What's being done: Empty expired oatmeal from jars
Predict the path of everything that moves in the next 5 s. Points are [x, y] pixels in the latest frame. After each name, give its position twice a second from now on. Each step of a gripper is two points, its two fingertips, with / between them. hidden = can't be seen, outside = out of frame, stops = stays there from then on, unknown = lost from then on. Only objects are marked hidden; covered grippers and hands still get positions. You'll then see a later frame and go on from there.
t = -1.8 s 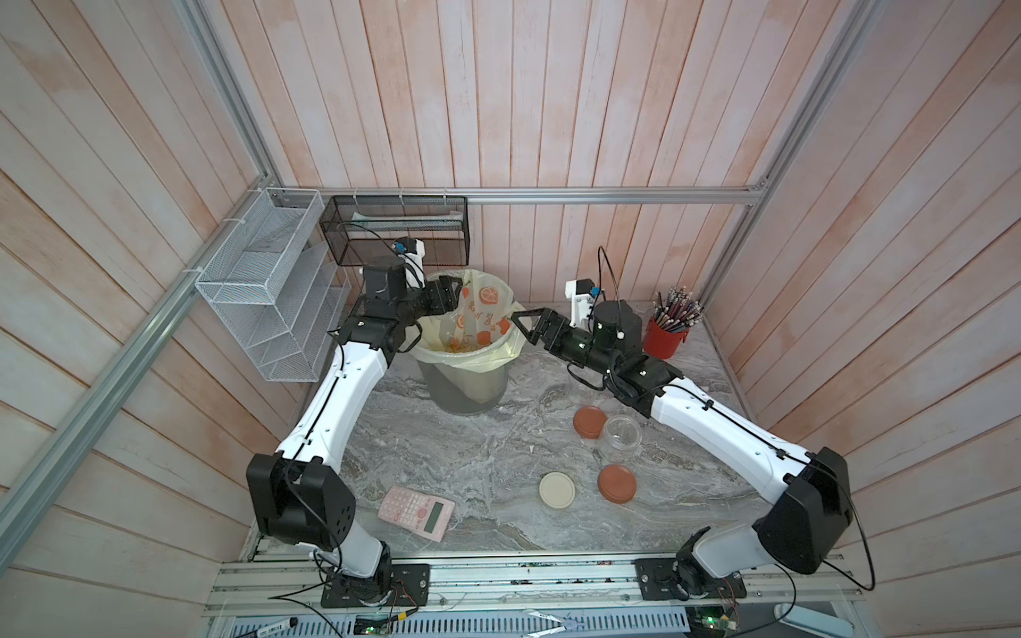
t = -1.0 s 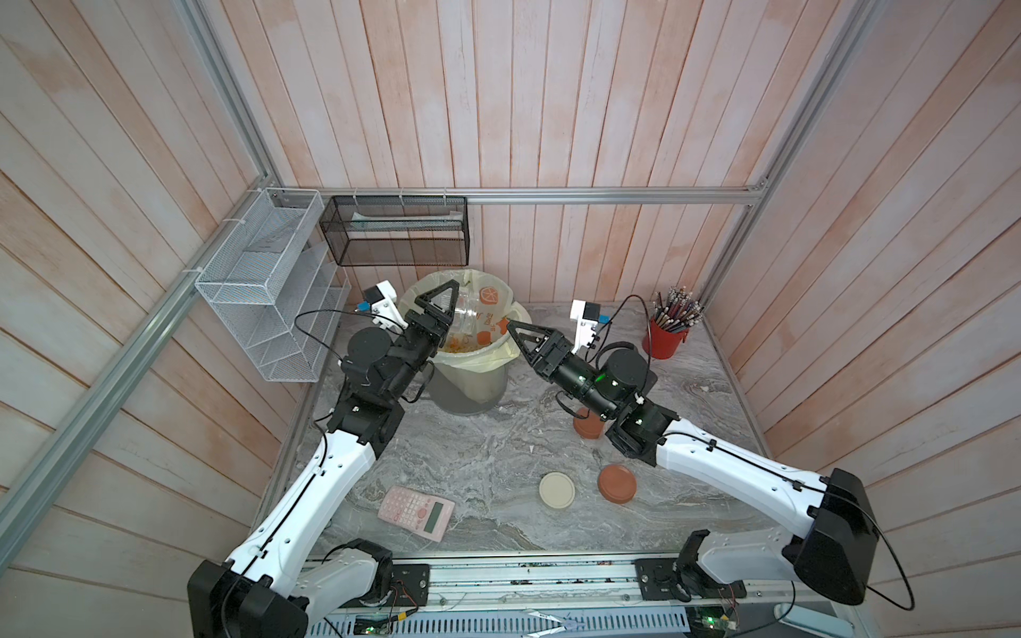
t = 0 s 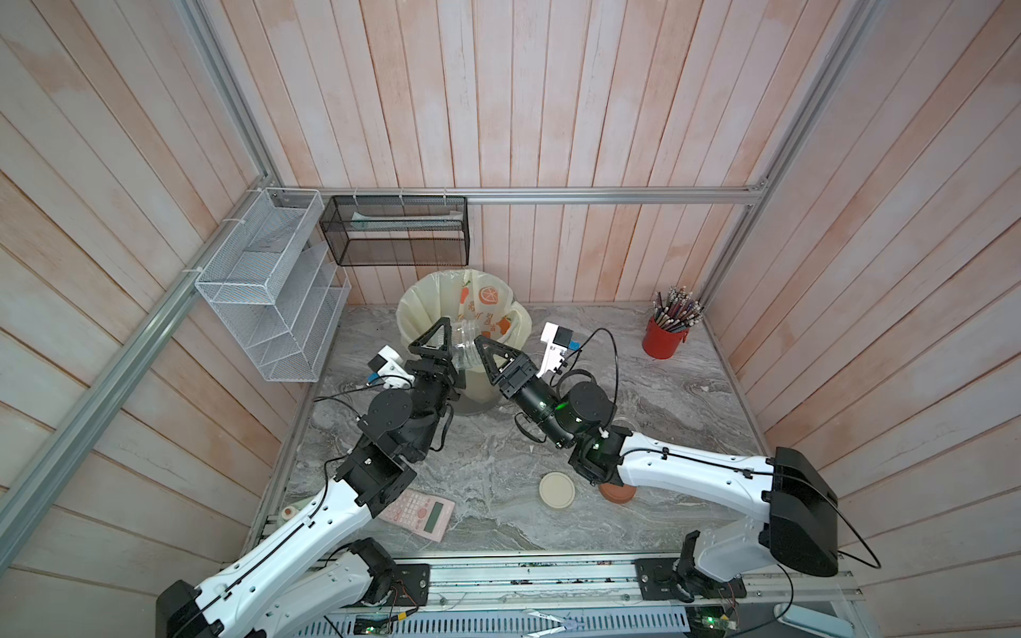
clear glass jar: [464, 340] [465, 351] [468, 358] [469, 366] [475, 378] [511, 400] [532, 424] [540, 441] stops
left gripper: [448, 317]/[453, 348] [454, 325]/[456, 357] [458, 331]/[460, 363] [459, 338]/[461, 370] [453, 350]/[450, 381] [436, 379]/[419, 405] [426, 403]/[396, 429] [414, 413]/[376, 438] [397, 405]/[355, 431] [392, 398]/[348, 420] [388, 398]/[345, 417]
right gripper: [474, 338]/[488, 368] [466, 337]/[480, 371] [463, 341]/[477, 374] [464, 349]/[478, 382] [477, 358]/[490, 393] [510, 378]/[523, 413] [526, 407]/[535, 436] [526, 429]/[534, 455] [523, 439]/[533, 465] [523, 441]/[532, 467] [549, 417]/[555, 447]

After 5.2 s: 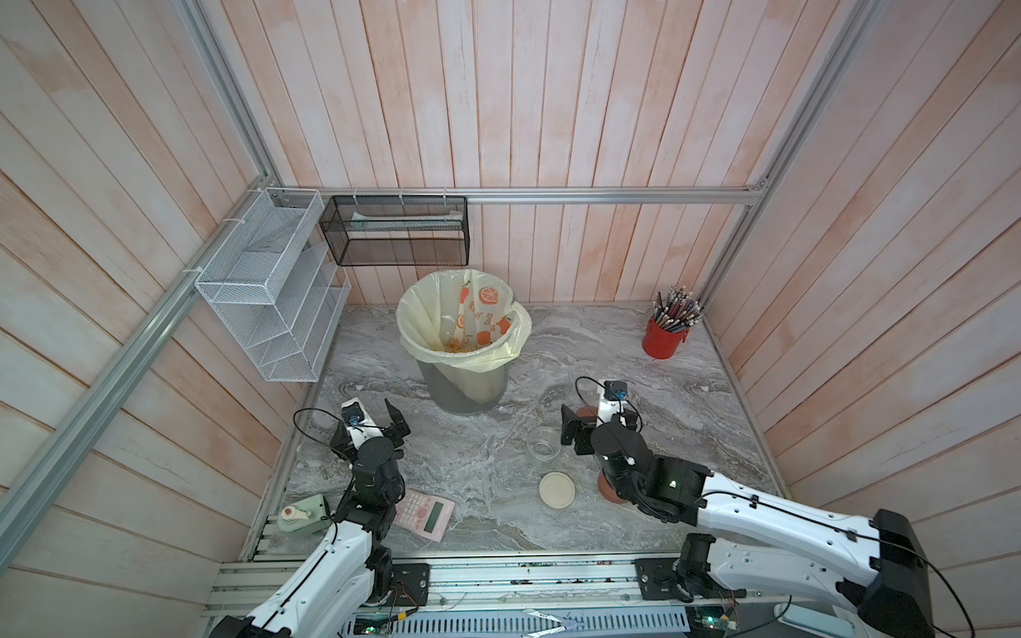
left gripper: [386, 399]/[343, 418] [393, 394]/[348, 407] [400, 388]/[354, 396] [409, 381]/[361, 389] [411, 379]/[363, 386] [412, 380]/[364, 386] [412, 380]/[364, 386] [412, 380]/[364, 386] [412, 380]/[364, 386] [413, 380]/[365, 386] [421, 395]/[373, 395]
right gripper: [562, 405]/[566, 437] [624, 388]/[646, 412] [684, 374]/[725, 389] [678, 384]/[722, 396] [661, 387]/[705, 394] [653, 384]/[699, 390] [653, 383]/[699, 389] [651, 383]/[699, 389] [651, 383]/[699, 389] [649, 383]/[697, 389] [651, 393]/[699, 397]

